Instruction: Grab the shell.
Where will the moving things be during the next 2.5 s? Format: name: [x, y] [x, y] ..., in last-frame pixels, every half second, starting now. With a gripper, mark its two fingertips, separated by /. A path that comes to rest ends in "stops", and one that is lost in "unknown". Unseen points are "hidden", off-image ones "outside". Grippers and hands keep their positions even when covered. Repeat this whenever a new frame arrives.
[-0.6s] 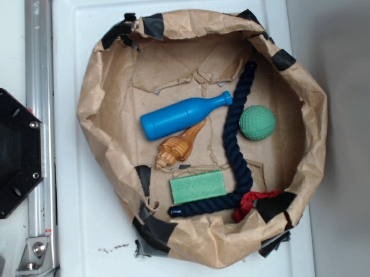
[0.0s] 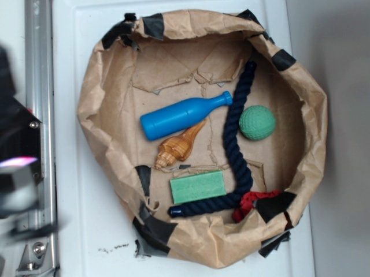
blue plastic bottle: [182, 115] [182, 115] [182, 115] [182, 115] [181, 105] [180, 95]
robot's right gripper: [21, 95]/[36, 184] [154, 114]/[203, 166] [154, 144]/[204, 171] [160, 150]/[207, 172] [149, 139]/[192, 161] [165, 132]/[197, 152]

